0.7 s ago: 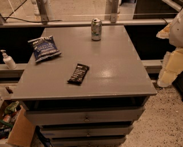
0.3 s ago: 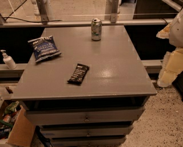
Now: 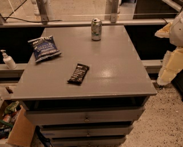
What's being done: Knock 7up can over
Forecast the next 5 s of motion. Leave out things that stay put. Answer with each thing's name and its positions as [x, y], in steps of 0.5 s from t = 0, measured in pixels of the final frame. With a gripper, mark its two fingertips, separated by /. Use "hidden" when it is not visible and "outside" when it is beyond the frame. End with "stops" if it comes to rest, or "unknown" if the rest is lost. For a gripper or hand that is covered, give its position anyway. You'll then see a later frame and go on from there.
robot gripper: [160, 83]/[156, 35] [148, 74]/[146, 32] [135, 64]/[139, 29] [126, 58]/[134, 27] [121, 56]/[131, 29] [113, 53]/[126, 31] [105, 45]/[120, 30] [100, 38]/[115, 26] [96, 34]/[110, 23] [93, 32]/[106, 22] [91, 31]/[102, 21]

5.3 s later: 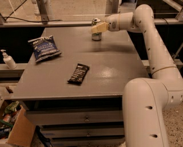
silver-green 7up can: [97, 30] [96, 30] [97, 32] [98, 32] [98, 31] [99, 32] [98, 31] [99, 31] [97, 32] [96, 32] [90, 36]
robot gripper: [89, 31]/[100, 20] [92, 32]/[99, 19] [97, 38]/[102, 23] [100, 44]/[103, 28] [102, 47]/[106, 31] [103, 46]/[110, 30] [102, 42]/[112, 28] [97, 38]/[108, 26] [92, 35]/[104, 23] [90, 34]/[100, 22] [89, 36]/[96, 23]

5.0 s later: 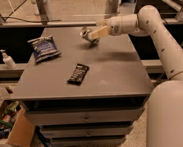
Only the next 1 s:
silver-green 7up can: [90, 36] [81, 43] [79, 44]
robot gripper: [89, 36]/[96, 23] [92, 42]/[94, 26] [96, 44]/[97, 28]

